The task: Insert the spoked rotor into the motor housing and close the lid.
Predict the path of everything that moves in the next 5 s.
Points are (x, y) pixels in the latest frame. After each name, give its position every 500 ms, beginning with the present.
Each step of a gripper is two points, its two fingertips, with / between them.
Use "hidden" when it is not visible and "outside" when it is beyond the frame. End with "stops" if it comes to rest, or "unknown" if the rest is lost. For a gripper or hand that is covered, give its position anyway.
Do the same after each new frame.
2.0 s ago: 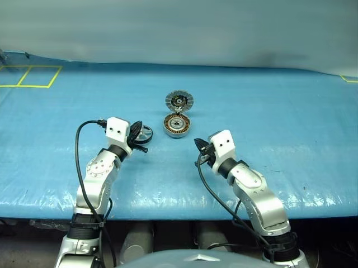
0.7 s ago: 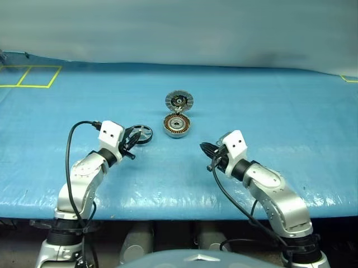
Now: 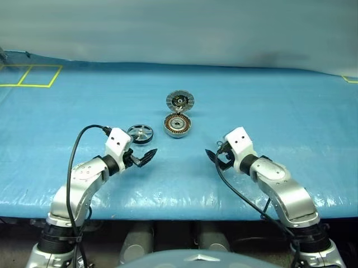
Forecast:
motor housing with lid: (178, 114) (178, 114) (178, 114) (178, 114) (178, 114) (178, 114) (176, 115) (177, 125) (177, 135) (174, 140) (171, 146)
left gripper: (133, 138)/(158, 149) (137, 141)/(162, 152) (141, 143)/(163, 156) (146, 145)/(164, 159) (149, 150)/(167, 164) (150, 150)/(168, 165) (151, 150)/(169, 165) (151, 149)/(168, 165) (150, 150)/(167, 169) (150, 156)/(167, 176) (150, 162)/(167, 183)
right gripper: (205, 149)/(221, 143) (206, 142)/(225, 140) (197, 145)/(212, 132) (187, 150)/(195, 122) (177, 145)/(182, 114) (177, 141)/(180, 114) (175, 138)/(178, 116) (174, 150)/(178, 126) (174, 161)/(178, 137) (171, 170)/(177, 141) (168, 179)/(175, 145)

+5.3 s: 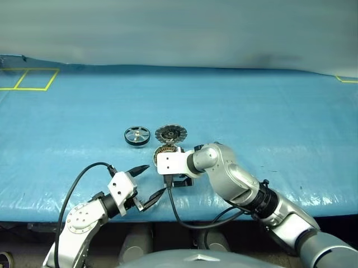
small metal ring: (218, 143) (218, 143) (218, 143) (218, 143) (218, 143) (218, 143) hidden (176, 147) (170, 152) (164, 158) (167, 158)
left gripper: (150, 166)/(167, 188) (154, 164)/(170, 186) (157, 163)/(172, 184) (158, 162)/(173, 183) (157, 162)/(173, 183) (157, 162)/(174, 183) (158, 163)/(174, 184) (155, 161)/(172, 182) (151, 160)/(170, 180) stops
right gripper: (166, 184)/(175, 147) (173, 177)/(180, 147) (189, 166)/(200, 146) (204, 150)/(227, 144) (209, 144)/(227, 142) (214, 142)/(223, 142) (211, 147)/(214, 146) (189, 149)/(191, 147) (169, 152)/(171, 150) (163, 159)/(164, 157) (166, 159)/(168, 157)

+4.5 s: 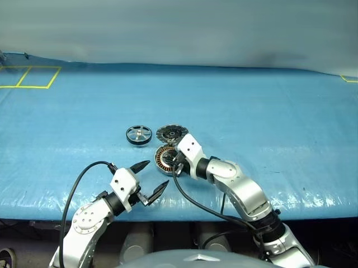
small metal ring: (164, 158) (167, 158) (169, 157) (169, 154) (169, 151) hidden hidden hidden (170, 158) (170, 158) (170, 161)
right gripper: (163, 159)/(164, 157) (166, 159)/(168, 157) (168, 159)/(169, 156) (168, 155)/(169, 153) (168, 150)/(170, 148) (166, 156)/(168, 154) (167, 160)/(168, 158) (169, 160)/(170, 158) stops

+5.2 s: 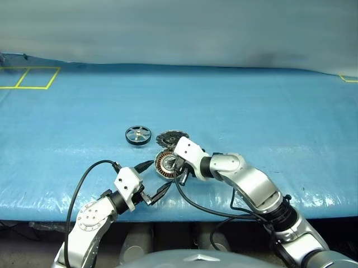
left gripper: (154, 161)/(173, 180) (153, 160)/(171, 180) (143, 159)/(162, 178) (134, 149)/(153, 168) (130, 141)/(142, 161) (123, 128)/(123, 150) (125, 126)/(124, 145) (124, 122)/(123, 140) (134, 124)/(134, 135) (136, 123)/(137, 131) (136, 121)/(137, 135)
right gripper: (168, 164)/(170, 161) (169, 164)/(171, 161) (169, 163)/(170, 160) (181, 158)/(182, 156) (188, 160)/(189, 158) (188, 162)/(189, 160) (184, 163)/(185, 161) (185, 167)/(186, 165) stops

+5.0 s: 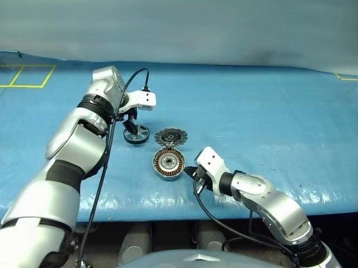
spoked rotor: (136, 135) (135, 135) (134, 135) (136, 135) (135, 134) (134, 134) (133, 134) (133, 134) (131, 134) (134, 132) (120, 123)
left gripper: (136, 121)/(137, 135) (137, 125)/(139, 136) (136, 128)/(137, 138) (139, 129)/(141, 140) (138, 128)/(140, 137) (137, 128)/(138, 138) (136, 128)/(137, 138) (135, 129)/(136, 139) (133, 130)/(135, 140) (135, 127)/(136, 137) (120, 114)/(124, 127)
right gripper: (183, 169)/(185, 167) (183, 167)/(184, 166) (182, 167)/(183, 165) (182, 166)/(183, 165) (182, 166)/(183, 164) (182, 166)/(183, 164) (182, 166)/(183, 164) (181, 165)/(182, 164) (181, 165)/(182, 163) (181, 165)/(182, 163) (189, 163)/(190, 161)

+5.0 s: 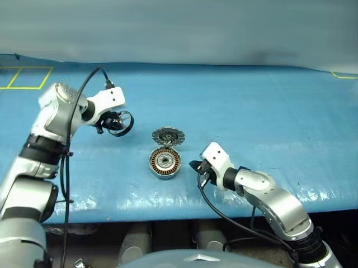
spoked rotor: (120, 123) (111, 123) (122, 132) (149, 151) (160, 157) (163, 155) (166, 154) (165, 154) (164, 154) (166, 154) (167, 155)
left gripper: (120, 114)/(124, 127) (106, 119)/(115, 129) (116, 130)/(126, 140) (143, 148)/(151, 159) (155, 152)/(161, 164) (160, 149)/(163, 161) (164, 146)/(166, 159) (163, 146)/(165, 159) (161, 146)/(163, 159) (163, 147)/(164, 160) (165, 147)/(165, 160)
right gripper: (189, 163)/(190, 161) (193, 163)/(194, 161) (191, 168)/(193, 166) (191, 169)/(192, 167) (193, 170)/(194, 169) (194, 172)/(195, 170) stops

